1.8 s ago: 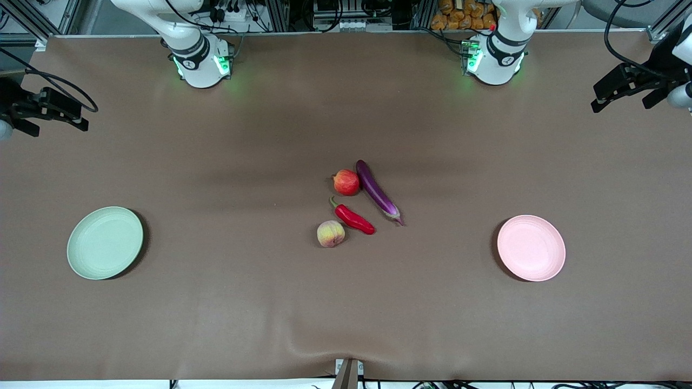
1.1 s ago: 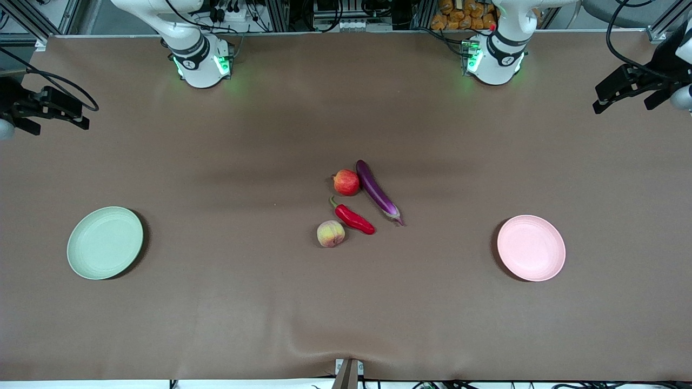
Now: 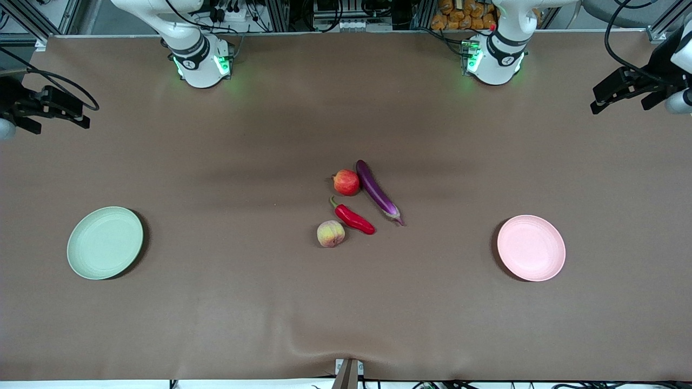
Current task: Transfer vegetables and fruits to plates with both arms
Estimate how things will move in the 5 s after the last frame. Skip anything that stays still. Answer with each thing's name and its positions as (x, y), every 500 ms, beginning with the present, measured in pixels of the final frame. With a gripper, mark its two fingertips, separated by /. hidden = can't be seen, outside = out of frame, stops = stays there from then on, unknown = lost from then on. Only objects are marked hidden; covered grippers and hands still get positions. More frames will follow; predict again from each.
purple eggplant: (378, 192) (378, 192) (378, 192) (378, 192) (378, 192) (378, 192) (378, 192) (378, 192) (378, 192) (396, 199) (458, 214)
robot's left gripper: (594, 111)/(640, 107) (591, 111)/(637, 106) (582, 112)/(628, 108) (559, 115)/(602, 111) (516, 132)/(557, 126) (451, 155)/(486, 144) (395, 179)/(422, 163) (377, 201)/(397, 183) (369, 201)/(385, 187) (384, 206)/(393, 200) (446, 220)/(457, 214)
robot's right gripper: (42, 129)/(87, 124) (42, 129)/(87, 124) (42, 129)/(87, 124) (42, 129)/(87, 124) (42, 128)/(86, 123) (42, 128)/(86, 123) (42, 128)/(86, 123) (45, 130)/(89, 125) (74, 159)/(113, 154) (140, 200)/(170, 208) (263, 240)/(280, 263)

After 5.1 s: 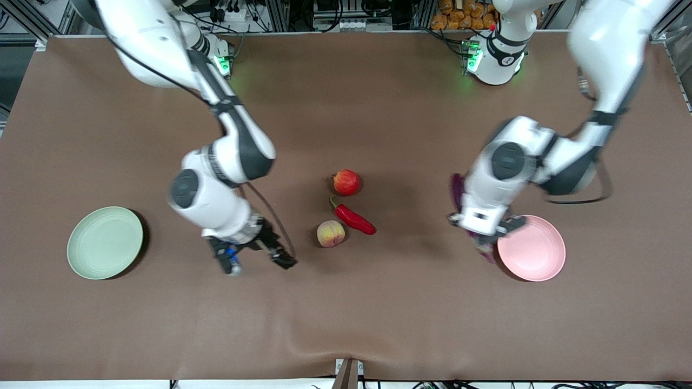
purple eggplant: (470, 217) (507, 226) (544, 235) (553, 240) (550, 243) (547, 245) (537, 246) stops
yellow-pink peach: (331, 233) (331, 233) (331, 233) (284, 232) (219, 229) (154, 227) (99, 224) (109, 224) stops
robot's left gripper: (463, 223)/(474, 218) (530, 229)/(542, 226) (545, 238)/(557, 235) (548, 246)/(560, 244) (546, 249)/(557, 247) (538, 249)/(555, 247) (534, 251)/(562, 245) (523, 246)/(552, 238) (447, 236)/(471, 218) (385, 226)/(402, 203) (365, 226)/(379, 203)
robot's right gripper: (278, 240)/(294, 263) (314, 235)/(331, 255) (314, 229)/(332, 248) (321, 228)/(335, 243) (266, 234)/(283, 249) (144, 228)/(167, 233) (86, 226)/(108, 223) (99, 227)/(119, 224) (96, 227)/(121, 223) (76, 228)/(103, 223) (89, 225)/(118, 222)

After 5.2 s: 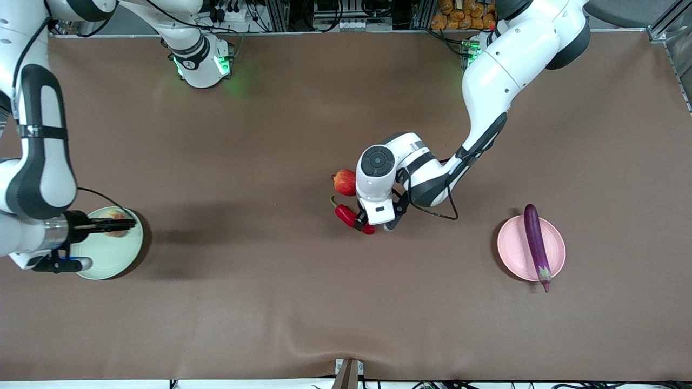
red chili pepper: (353, 218) (352, 218) (352, 218) (351, 217) (367, 229) (439, 225) (499, 223) (520, 226) (522, 233) (519, 240) (518, 242)
robot's left gripper: (362, 224)/(376, 201) (363, 226)/(376, 203) (361, 231)/(373, 208) (358, 231)/(365, 215) (372, 241)/(376, 232) (443, 241)/(449, 233) (498, 237)/(508, 232) (520, 240)/(531, 236) (525, 249)/(535, 245) (519, 250)/(537, 244) (515, 252)/(545, 242)
robot's right gripper: (103, 223)/(133, 223) (127, 220)/(155, 227) (137, 219)/(164, 228) (140, 218)/(168, 228) (171, 205)/(198, 221) (235, 170)/(261, 192) (314, 164)/(331, 188) (335, 168)/(347, 193) (338, 166)/(348, 192) (343, 165)/(353, 190) (343, 171)/(351, 192)

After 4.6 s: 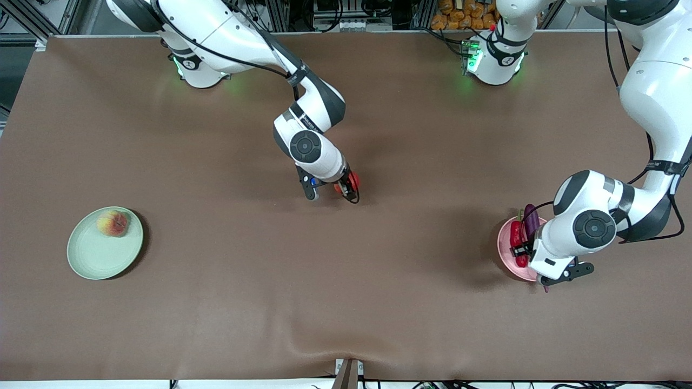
red pomegranate: (346, 184) (330, 187) (315, 189) (232, 196) (139, 225) (107, 252) stops
robot's left gripper: (518, 251)/(538, 244) (513, 251)/(544, 242) (544, 227)/(579, 218) (545, 215)/(581, 208) (543, 215)/(581, 208) (533, 219)/(571, 212) (520, 217)/(558, 210) (553, 201)/(591, 189) (570, 164)/(612, 153) (589, 144)/(631, 135) (579, 135)/(621, 128)
robot's right gripper: (343, 167)/(353, 192) (343, 172)/(351, 192) (319, 175)/(329, 197) (218, 183)/(239, 201) (116, 223)/(141, 229) (89, 251)/(115, 250) (88, 252)/(113, 250) (87, 258)/(118, 256) (92, 259)/(127, 248) (49, 220)/(91, 210) (48, 160)/(90, 163)

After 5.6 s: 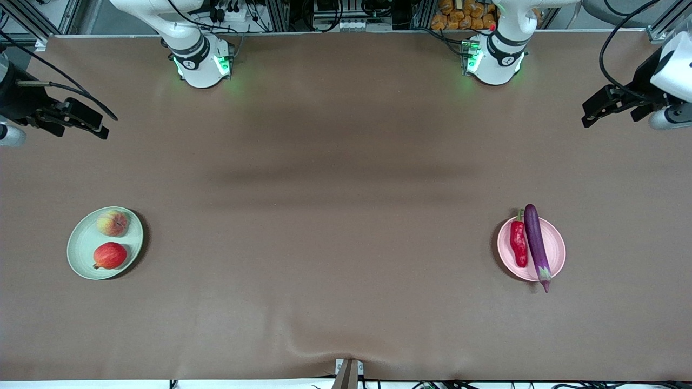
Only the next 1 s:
robot's right gripper: (64, 132)/(105, 135) (45, 128)/(89, 131) (38, 125)/(84, 127)

